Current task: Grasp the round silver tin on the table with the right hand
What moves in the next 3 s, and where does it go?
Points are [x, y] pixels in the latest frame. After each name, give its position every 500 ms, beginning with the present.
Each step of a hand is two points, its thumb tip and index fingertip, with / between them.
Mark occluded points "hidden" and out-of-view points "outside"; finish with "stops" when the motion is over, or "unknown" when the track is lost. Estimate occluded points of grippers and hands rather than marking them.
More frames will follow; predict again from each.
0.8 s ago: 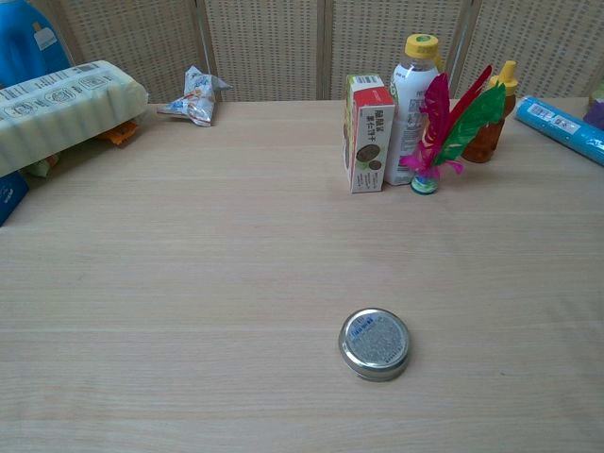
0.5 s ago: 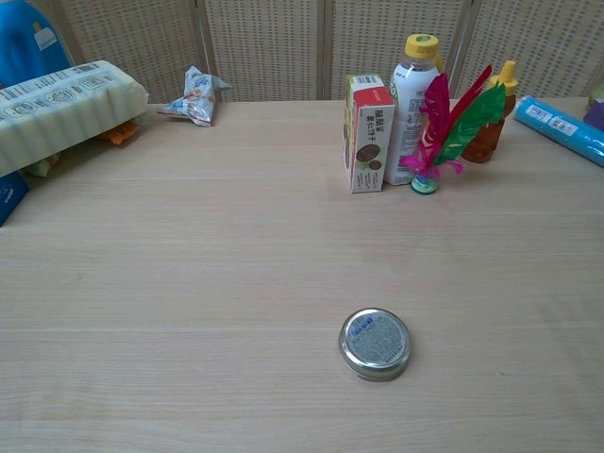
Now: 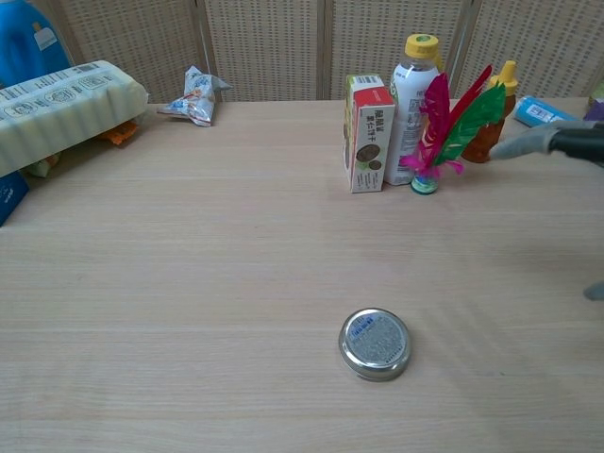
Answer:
round silver tin: [375, 344] [375, 344] [375, 344] [375, 344] [375, 344] [385, 350] [395, 342]
robot hand: [586, 293]/[492, 155] [514, 344]/[403, 233] [457, 372]/[337, 288] [432, 370]/[313, 310] [427, 367]/[312, 319] [430, 363]/[339, 325] [436, 354]/[355, 321]

